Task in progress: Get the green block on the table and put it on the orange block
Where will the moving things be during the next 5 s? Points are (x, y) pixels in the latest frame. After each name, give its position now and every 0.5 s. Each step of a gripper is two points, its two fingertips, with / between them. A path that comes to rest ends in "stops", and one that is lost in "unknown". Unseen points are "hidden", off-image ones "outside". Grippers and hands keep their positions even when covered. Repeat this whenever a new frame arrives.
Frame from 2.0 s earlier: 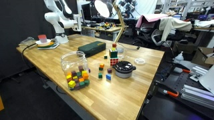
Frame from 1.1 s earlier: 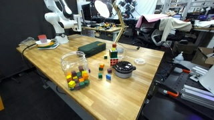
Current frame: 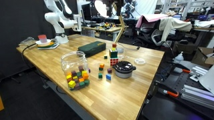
gripper: (118, 16)/(109, 16) (110, 35)/(100, 39) (109, 41)/(98, 45) (110, 45)/(99, 50) (108, 57)/(95, 60) (108, 57)/(95, 60) (107, 62)/(95, 64) (107, 67)/(94, 69) (108, 71)/(95, 73) (106, 71)/(93, 73) (105, 74)/(93, 76)

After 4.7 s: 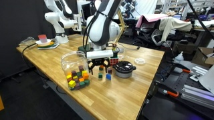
green block: (100, 76) (100, 75) (99, 75) (97, 69) (99, 60) (102, 59) (100, 60) stops
gripper: (106, 72)/(93, 74) (104, 75)/(94, 77) (101, 75)/(97, 76) (99, 70)/(95, 70) (100, 60)/(96, 60) (104, 59)/(100, 60) stops

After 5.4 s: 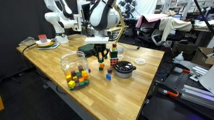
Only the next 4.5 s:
gripper: (103, 61)/(99, 61) (103, 61)/(99, 61) (104, 62)/(100, 62) (103, 62)/(100, 62) (103, 62)/(100, 62) (104, 63)/(101, 63) (104, 62)/(101, 62) (104, 63)/(100, 63) (106, 62)/(98, 62) (107, 59)/(96, 59)

